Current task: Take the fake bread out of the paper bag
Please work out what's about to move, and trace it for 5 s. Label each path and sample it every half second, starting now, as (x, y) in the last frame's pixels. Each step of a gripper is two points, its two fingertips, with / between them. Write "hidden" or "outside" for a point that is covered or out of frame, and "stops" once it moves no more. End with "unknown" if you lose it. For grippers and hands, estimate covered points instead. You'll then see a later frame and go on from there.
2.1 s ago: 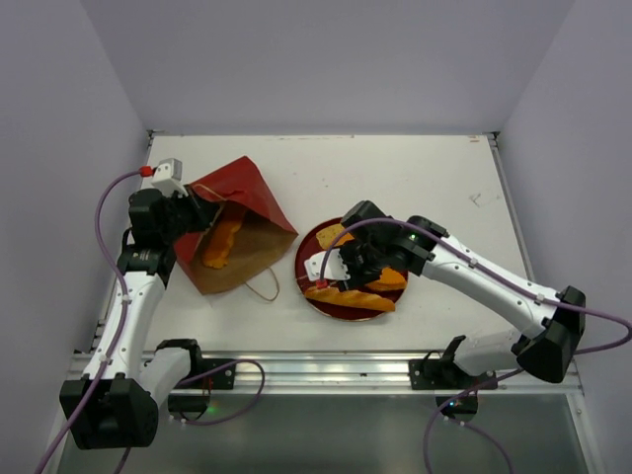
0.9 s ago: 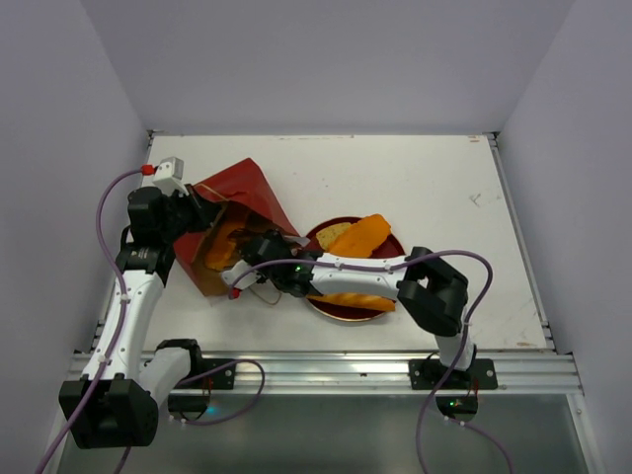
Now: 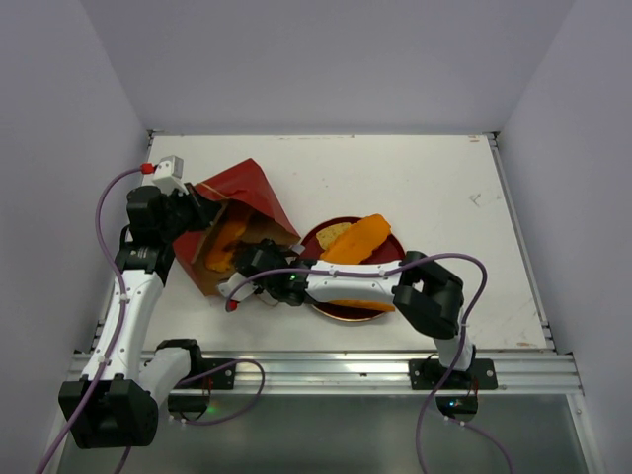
orange twisted bread: (225, 239) (225, 240) (231, 242) (241, 246) (242, 246) (242, 246) (242, 246) (242, 246) (238, 245) stops
oval white-edged bread: (206, 230) (208, 231) (211, 234) (217, 238) stops
metal tongs: (265, 248) (263, 249) (269, 250) (281, 252) (290, 257) (286, 255) (282, 252) (280, 256) (275, 259) (269, 254) (269, 255)
robot's right gripper: (271, 253)/(263, 241) (266, 251)/(260, 242) (269, 252)/(265, 244) (284, 250)/(281, 244) (297, 258)/(294, 251) (294, 257)/(288, 244) (289, 258)/(282, 245) (287, 263)/(278, 250) (281, 264)/(272, 251) (275, 259)/(267, 246) (274, 260)/(267, 249)

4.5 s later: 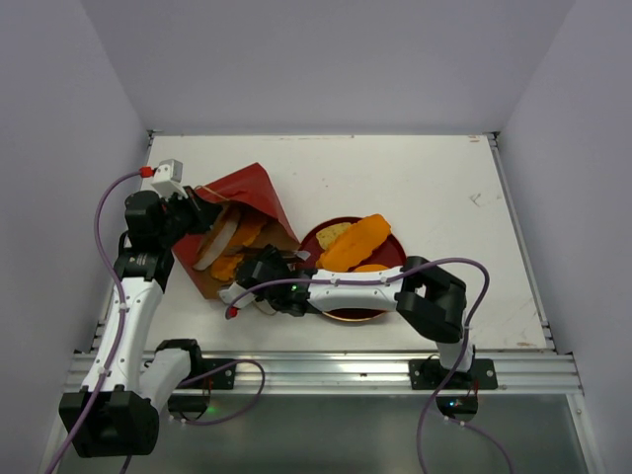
orange twisted bread: (237, 246) (236, 247) (235, 250) (235, 260) (264, 270) (331, 223) (361, 233) (364, 242) (366, 251) stops
metal tongs: (269, 254) (269, 255) (272, 256) (281, 259) (306, 267) (370, 234) (392, 247) (392, 255) (396, 263) (400, 265) (395, 258)
robot's right gripper: (275, 259)/(267, 246) (274, 260)/(267, 249) (272, 253)/(271, 252) (284, 257)/(283, 254) (318, 264)/(317, 260) (393, 239)/(394, 235) (408, 250)/(408, 245) (408, 266)/(409, 256) (408, 277)/(408, 260) (408, 279)/(408, 262) (397, 270)/(396, 254)

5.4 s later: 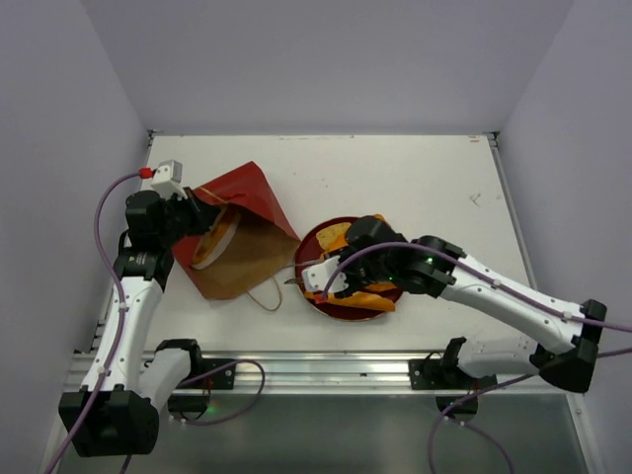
red paper bag: (235, 231) (235, 233) (235, 236) (235, 238) stops
metal tongs: (331, 273) (280, 259) (265, 255) (258, 255) (256, 256) (257, 256) stops
robot's right gripper: (345, 271)/(340, 255) (280, 262)/(274, 250) (267, 258)/(260, 245) (262, 262)/(254, 249) (263, 263)/(255, 249) (264, 263)/(255, 249) (264, 258)/(257, 248) (261, 253)/(260, 251) (266, 253)/(264, 251) (269, 258)/(264, 248) (269, 262)/(262, 247)

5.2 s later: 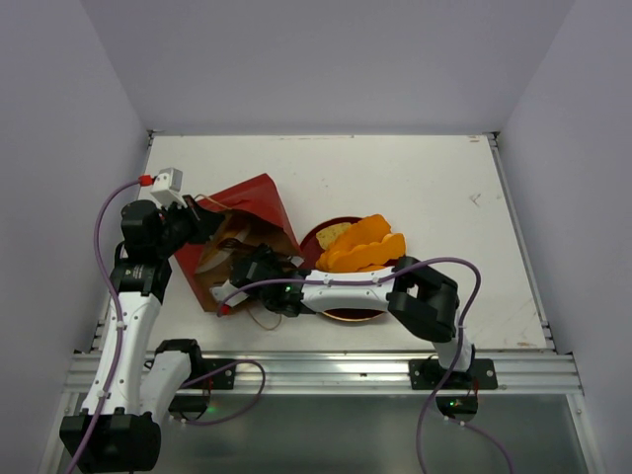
oval white-edged bread: (222, 245) (223, 246) (224, 246) (226, 247) (226, 247) (226, 247) (227, 247) (232, 251) (244, 265) (252, 279) (258, 279)
metal tongs: (260, 252) (262, 253) (262, 253) (261, 250) (261, 251) (262, 252) (264, 253) (274, 257) (293, 264) (302, 273) (306, 273)
robot's right gripper: (268, 260)/(260, 245) (270, 262)/(261, 247) (268, 261)/(260, 246) (267, 257)/(259, 242) (272, 256)/(265, 240) (270, 254)/(266, 245) (271, 256)/(267, 246) (282, 258)/(278, 248) (299, 267)/(295, 256) (312, 278)/(306, 267) (312, 281)/(307, 270)

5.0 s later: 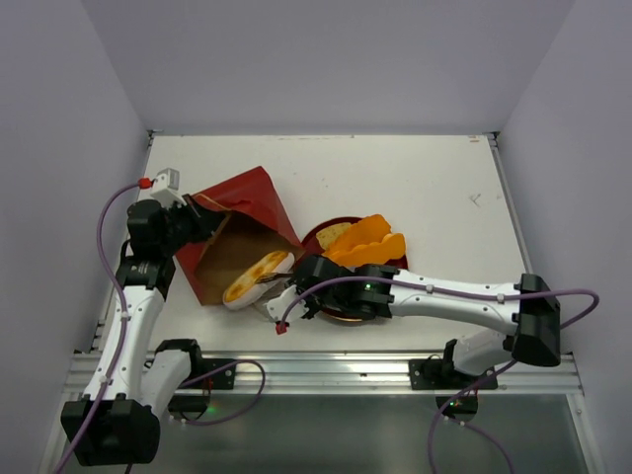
red paper bag: (237, 237) (235, 236) (234, 235) (232, 234) (232, 234) (232, 234) (232, 234) (235, 217) (240, 191) (244, 165) (252, 161)
oval white-edged bread: (258, 279) (256, 277) (268, 269) (319, 249) (358, 248) (365, 259) (362, 265) stops
metal tongs: (306, 274) (308, 272) (323, 269) (370, 261) (402, 266) (407, 276) (406, 281) (410, 264) (417, 236) (424, 209) (437, 202)
robot's left gripper: (223, 214)/(223, 214) (222, 213)/(222, 213) (216, 205)/(216, 205) (214, 205)/(214, 205) (214, 205)/(214, 205) (214, 205)/(214, 205) (214, 205)/(214, 205) (214, 205)/(214, 205) (213, 198)/(213, 198) (212, 138)/(212, 138) (197, 155)/(199, 148)
robot's right gripper: (312, 281)/(307, 270) (308, 278)/(304, 267) (339, 274)/(336, 261) (395, 268)/(395, 256) (420, 276)/(420, 264) (422, 286)/(422, 274) (421, 292)/(420, 275) (421, 288)/(420, 272) (423, 260)/(425, 252) (430, 220)/(435, 215) (443, 211)/(449, 208)

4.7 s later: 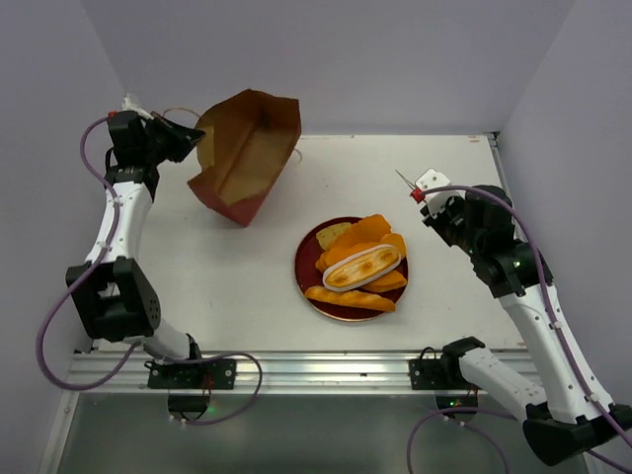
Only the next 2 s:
red paper bag: (246, 156) (255, 163) (265, 169) (275, 171) (281, 173)
metal tongs: (427, 199) (442, 203) (449, 207) (442, 210) (436, 215)
robot's left gripper: (203, 133)/(203, 133) (191, 147)/(198, 129) (185, 132)/(197, 115) (179, 125)/(194, 110) (188, 205)/(212, 196)
robot's right gripper: (436, 215)/(441, 210) (444, 212)/(449, 210) (443, 209)/(448, 208) (438, 215)/(442, 215) (428, 223)/(457, 219)

